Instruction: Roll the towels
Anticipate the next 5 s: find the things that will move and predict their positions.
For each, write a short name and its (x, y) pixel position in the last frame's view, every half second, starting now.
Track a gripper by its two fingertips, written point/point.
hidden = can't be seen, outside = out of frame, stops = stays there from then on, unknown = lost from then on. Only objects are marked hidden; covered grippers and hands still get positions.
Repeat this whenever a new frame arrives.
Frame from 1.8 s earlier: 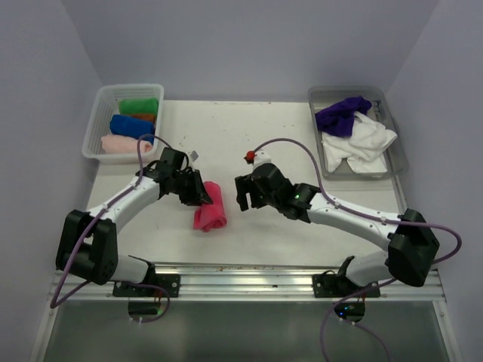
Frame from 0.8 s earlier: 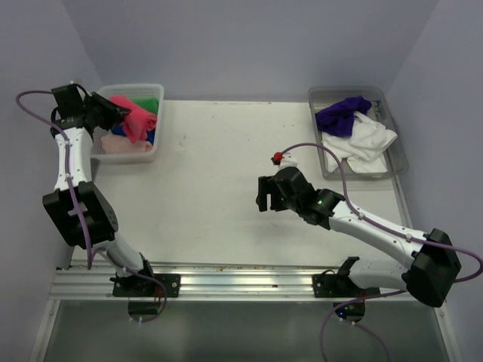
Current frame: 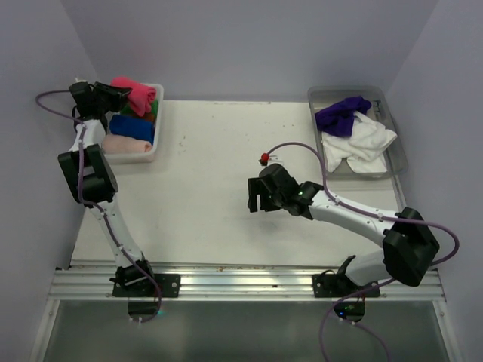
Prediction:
hot pink rolled towel: (135, 95) (139, 102) (139, 106) (138, 108) (138, 109) (138, 109) (139, 111) stops
robot's left gripper: (131, 93)/(132, 90) (140, 107)/(141, 103) (136, 113)/(137, 109) (132, 120)/(135, 112) (127, 120)/(132, 106) (112, 96)/(119, 83) (137, 107)/(144, 97) (128, 104)/(137, 92) (139, 95)/(152, 84) (211, 175)/(227, 172) (214, 186)/(231, 185)
robot's right gripper: (249, 205)/(268, 202) (248, 203)/(267, 200) (249, 203)/(267, 200) (249, 203)/(267, 200) (251, 204)/(270, 201) (255, 206)/(274, 204) (255, 206)/(274, 204) (256, 207)/(274, 205) (274, 193)/(295, 193) (338, 152)/(356, 163) (342, 123)/(345, 124)

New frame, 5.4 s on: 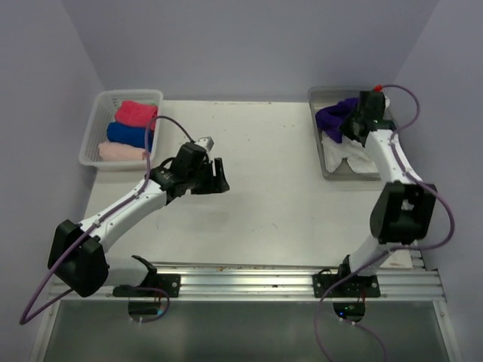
purple towel: (339, 117) (296, 172) (293, 184) (286, 188) (275, 179) (261, 181) (250, 183) (250, 183) (246, 174) (239, 156) (242, 164)
robot's left gripper: (212, 189)/(229, 187) (176, 153)/(193, 147) (199, 182)/(219, 181) (230, 226)/(241, 227) (205, 194)/(205, 194) (182, 184)/(182, 184) (167, 197)/(167, 197) (168, 198)/(168, 198) (167, 196)/(167, 196) (155, 131)/(155, 131) (160, 184)/(160, 183)
robot's right gripper: (341, 130)/(341, 130) (271, 163)/(271, 163) (256, 197)/(272, 196) (302, 192)/(319, 196) (305, 196)/(323, 200) (305, 197)/(321, 205) (296, 200)/(309, 207) (296, 210)/(307, 217) (299, 197)/(299, 197) (327, 113)/(327, 113) (322, 189)/(322, 189)

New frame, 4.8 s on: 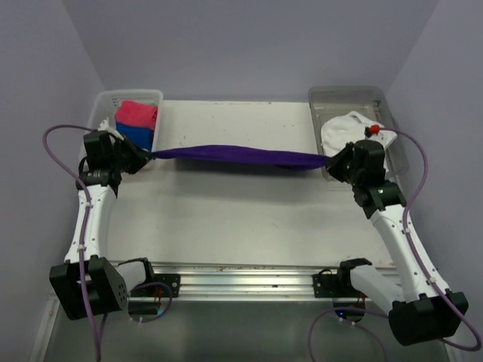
purple towel: (241, 157) (243, 180) (243, 189) (244, 189) (246, 188) (247, 188) (247, 188) (247, 187) (245, 173) (239, 172) (242, 186)
robot's left gripper: (154, 156)/(154, 156) (157, 212)/(168, 202) (163, 216)/(174, 208) (173, 215)/(178, 211) (178, 202)/(178, 202) (176, 199)/(176, 199) (173, 198)/(173, 198) (173, 197)/(173, 197) (162, 167)/(162, 167) (150, 135)/(150, 135) (138, 134)/(138, 134)
robot's right gripper: (326, 161)/(326, 161) (316, 212)/(328, 220) (316, 212)/(328, 220) (316, 213)/(328, 221) (318, 221)/(329, 228) (317, 221)/(326, 227) (318, 219)/(326, 224) (321, 221)/(321, 221) (333, 189)/(333, 189) (346, 164)/(346, 164) (363, 174)/(363, 174)

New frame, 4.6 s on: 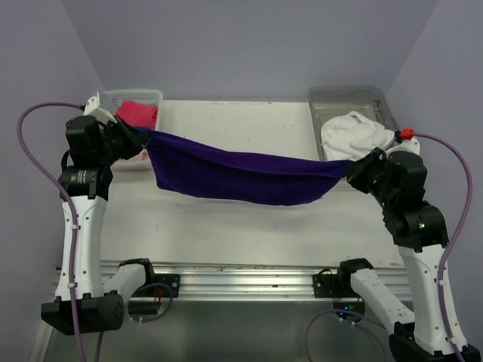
purple towel: (239, 173) (242, 189) (245, 204) (243, 213) (240, 196) (242, 203) (242, 207) (243, 210) stops
robot's left gripper: (150, 135)/(150, 135) (134, 135)/(134, 135) (125, 164)/(125, 164) (158, 183)/(158, 183) (163, 167)/(163, 167) (162, 184)/(162, 184) (165, 210)/(165, 210) (161, 201)/(161, 201) (159, 206)/(159, 206) (160, 214)/(163, 211) (179, 200)/(183, 198)
robot's right gripper: (347, 165)/(347, 165) (366, 177)/(366, 177) (373, 204)/(373, 204) (327, 189)/(327, 189) (320, 170)/(320, 170) (324, 195)/(324, 195) (322, 218)/(322, 218) (325, 219)/(325, 219) (325, 222)/(325, 222) (323, 223)/(326, 225) (322, 216)/(330, 220)

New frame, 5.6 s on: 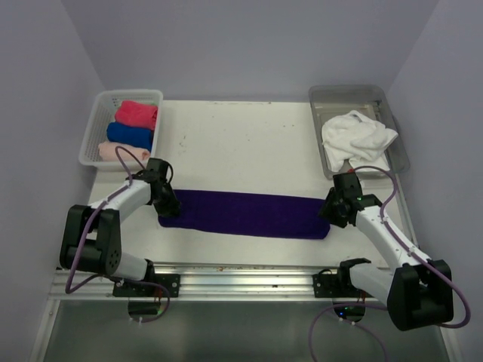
robot's right gripper: (320, 216)/(329, 221) (318, 221)/(326, 224) (318, 220)/(326, 224) (319, 221)/(330, 227) (321, 222)/(321, 222) (326, 217)/(326, 217) (330, 209)/(330, 209) (326, 206)/(326, 206) (321, 206)/(321, 206) (314, 207)/(314, 207) (287, 208)/(287, 208)

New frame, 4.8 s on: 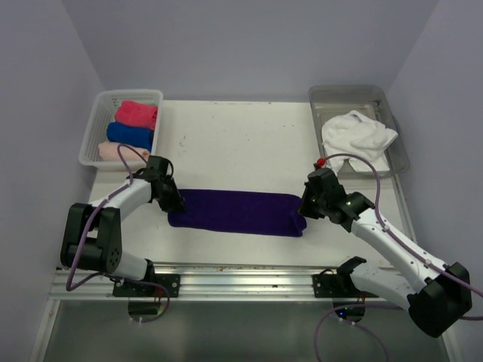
purple towel: (237, 212) (238, 212) (250, 211) (262, 210) (249, 212) (240, 213) stops
robot's left gripper: (184, 209)/(185, 209) (185, 210)/(186, 209) (200, 214)/(201, 213) (220, 209)/(221, 208) (189, 211)/(191, 211) (191, 216)/(192, 216) (188, 214)/(190, 214) (196, 198)/(201, 197) (203, 206)/(209, 205) (203, 208)/(208, 207) (202, 195)/(202, 195)
robot's right gripper: (297, 209)/(297, 209) (298, 202)/(298, 202) (339, 206)/(339, 206) (333, 184)/(333, 184) (260, 192)/(260, 192) (215, 206)/(215, 206) (196, 207)/(209, 201) (249, 200)/(255, 199) (254, 205)/(260, 204) stops

